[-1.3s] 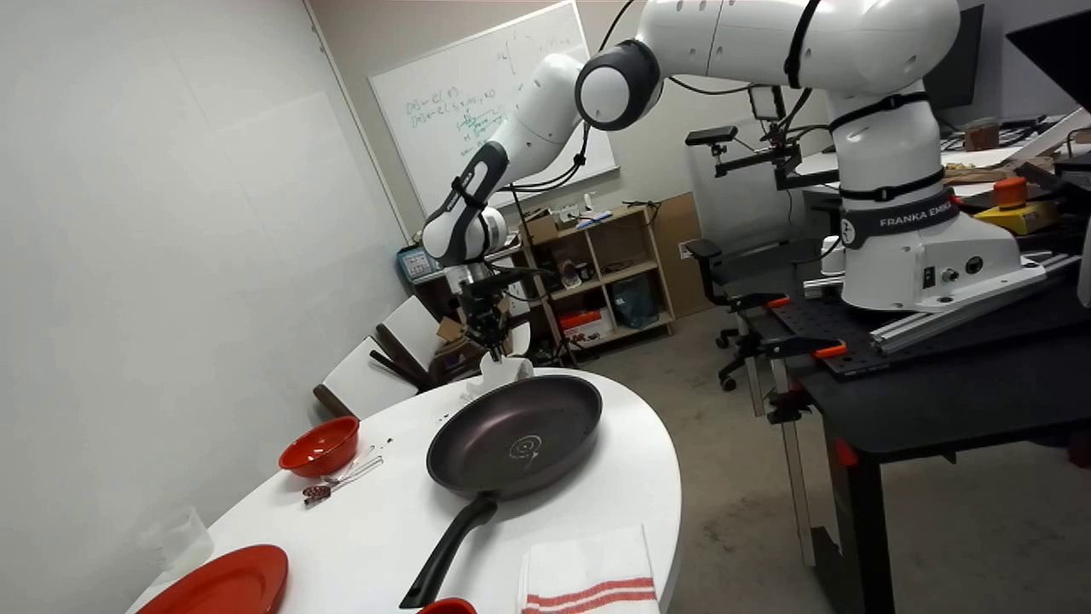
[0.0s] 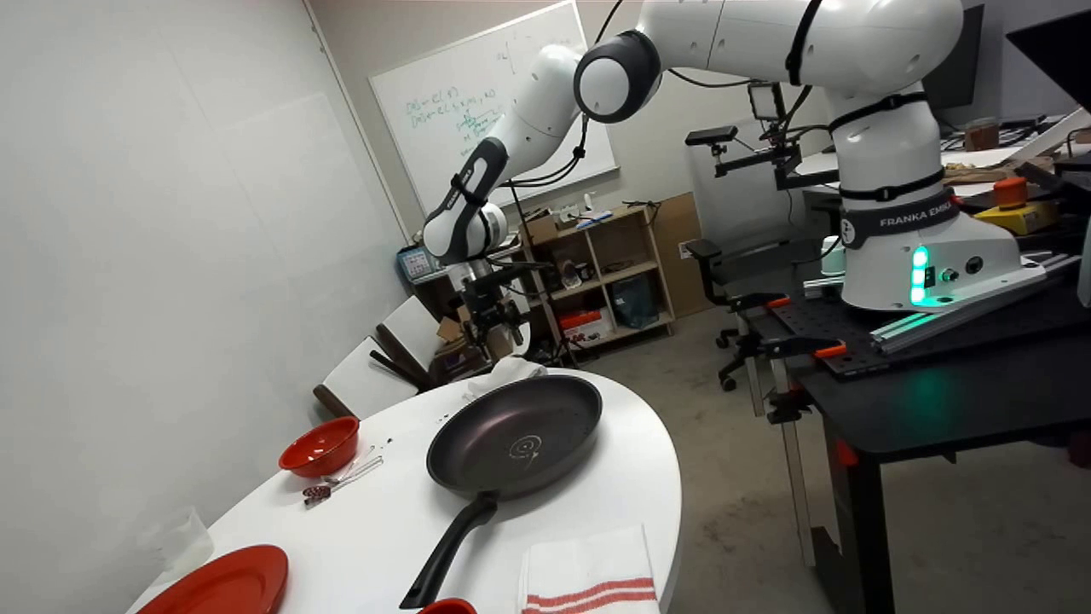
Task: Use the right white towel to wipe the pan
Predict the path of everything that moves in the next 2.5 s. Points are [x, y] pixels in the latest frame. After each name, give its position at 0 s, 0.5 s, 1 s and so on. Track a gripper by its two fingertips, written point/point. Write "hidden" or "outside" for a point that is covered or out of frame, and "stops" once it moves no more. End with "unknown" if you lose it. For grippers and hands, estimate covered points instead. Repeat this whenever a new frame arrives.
gripper: [520, 345]/[493, 361] [520, 342]/[491, 359] [506, 325]/[475, 340] [493, 308]/[460, 319] [514, 292]/[483, 304] unknown

